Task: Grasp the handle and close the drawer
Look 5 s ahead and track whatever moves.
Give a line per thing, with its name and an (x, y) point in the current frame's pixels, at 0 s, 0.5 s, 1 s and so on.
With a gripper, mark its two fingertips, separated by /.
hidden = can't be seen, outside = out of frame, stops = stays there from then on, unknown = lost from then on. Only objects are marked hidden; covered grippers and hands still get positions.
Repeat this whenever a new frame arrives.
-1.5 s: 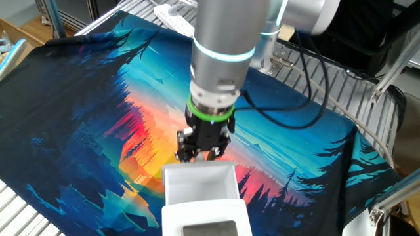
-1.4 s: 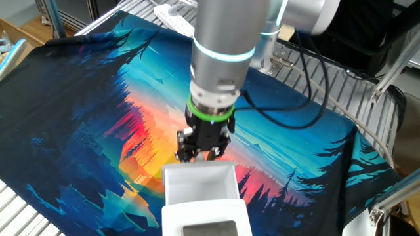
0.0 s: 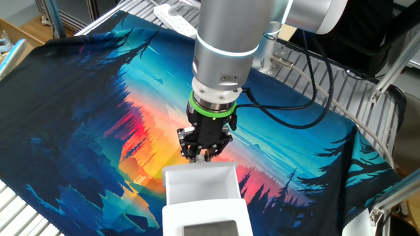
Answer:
white drawer with knob: (202, 187) (205, 189) (207, 191) (208, 193) (208, 195) (212, 196) (214, 198) (217, 200) (220, 206) (221, 214) (222, 217)
small white cabinet: (207, 220) (209, 221) (212, 221) (212, 221) (212, 221) (215, 222) (217, 222) (219, 222) (221, 222) stops
gripper: (194, 162)/(204, 161) (196, 165)/(206, 165) (199, 166)/(209, 165) (200, 167)/(210, 166) (200, 170)/(211, 169) (204, 170)/(214, 169) (206, 170)/(217, 169) (211, 173)/(222, 172) (213, 181)/(224, 180) (215, 192)/(226, 192) (218, 195)/(229, 195)

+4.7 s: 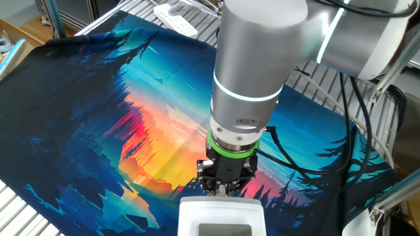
gripper: (215, 193)/(226, 193) (219, 202)/(230, 202) (221, 202)/(232, 202) (221, 203)/(232, 203) (221, 203)/(232, 203) (221, 203)/(232, 203) (221, 203)/(232, 203) (197, 175)/(226, 173) (194, 165)/(228, 159) (195, 164)/(227, 152) (199, 164)/(226, 146)

